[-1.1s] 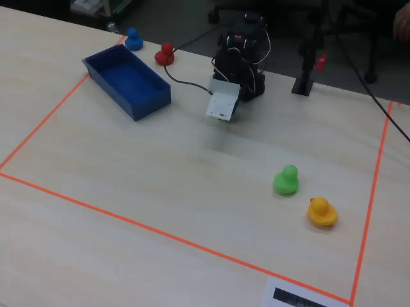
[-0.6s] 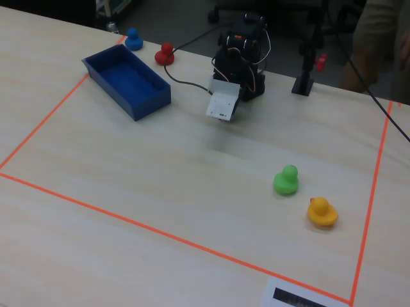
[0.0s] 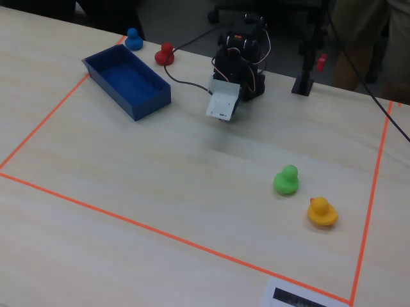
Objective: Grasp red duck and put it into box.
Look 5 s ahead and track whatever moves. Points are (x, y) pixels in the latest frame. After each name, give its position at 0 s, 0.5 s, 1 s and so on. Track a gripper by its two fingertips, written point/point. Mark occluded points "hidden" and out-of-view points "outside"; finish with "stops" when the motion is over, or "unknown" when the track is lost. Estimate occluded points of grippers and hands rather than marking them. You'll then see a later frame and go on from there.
black robot gripper: (220, 120)/(224, 121) (220, 120)/(224, 121) (220, 120)/(224, 121) (220, 120)/(224, 121) (220, 120)/(224, 121) (207, 115)/(212, 116) (195, 109)/(200, 110) (153, 70)/(158, 69) (153, 18)/(161, 11) (162, 25)/(174, 13) (164, 41)/(174, 29)

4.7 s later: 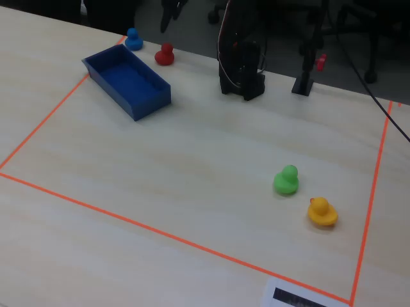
red duck: (165, 55) (167, 53) (171, 50) (158, 40) (134, 45) (120, 59) (122, 66) (127, 75) (132, 84) stops
black robot gripper: (162, 33)/(175, 20) (165, 46)/(174, 35) (169, 49)/(175, 41) (156, 39)/(162, 33) (133, 44)/(138, 38) (119, 58)/(124, 52) (119, 65)/(125, 58) (154, 70)/(160, 67) (189, 75)/(194, 77) (207, 100)/(212, 101) (221, 121)/(226, 121)

